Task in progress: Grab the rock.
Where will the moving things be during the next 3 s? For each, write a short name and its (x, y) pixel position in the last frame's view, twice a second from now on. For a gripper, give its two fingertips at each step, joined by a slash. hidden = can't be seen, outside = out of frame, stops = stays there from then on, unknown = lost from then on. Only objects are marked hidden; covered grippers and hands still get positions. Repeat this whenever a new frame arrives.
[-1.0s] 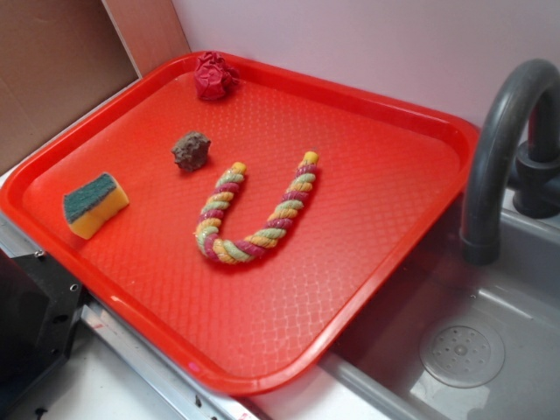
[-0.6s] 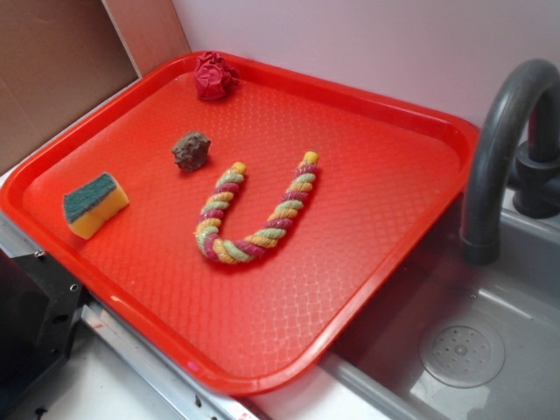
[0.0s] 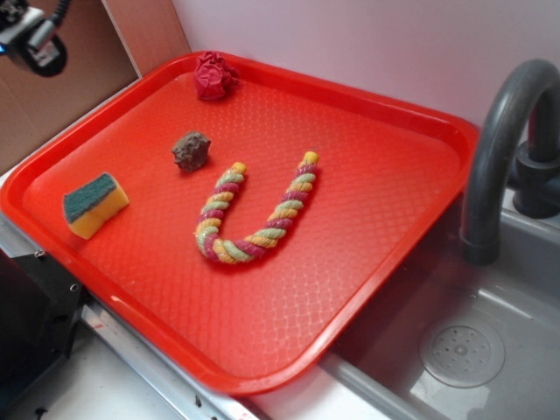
robot's right gripper: (6, 46)/(50, 60) (92, 83)/(138, 101) (141, 117)/(187, 139) (160, 144)/(203, 165) (182, 157)/(221, 177) (188, 151)/(225, 170) (188, 154)/(215, 167)

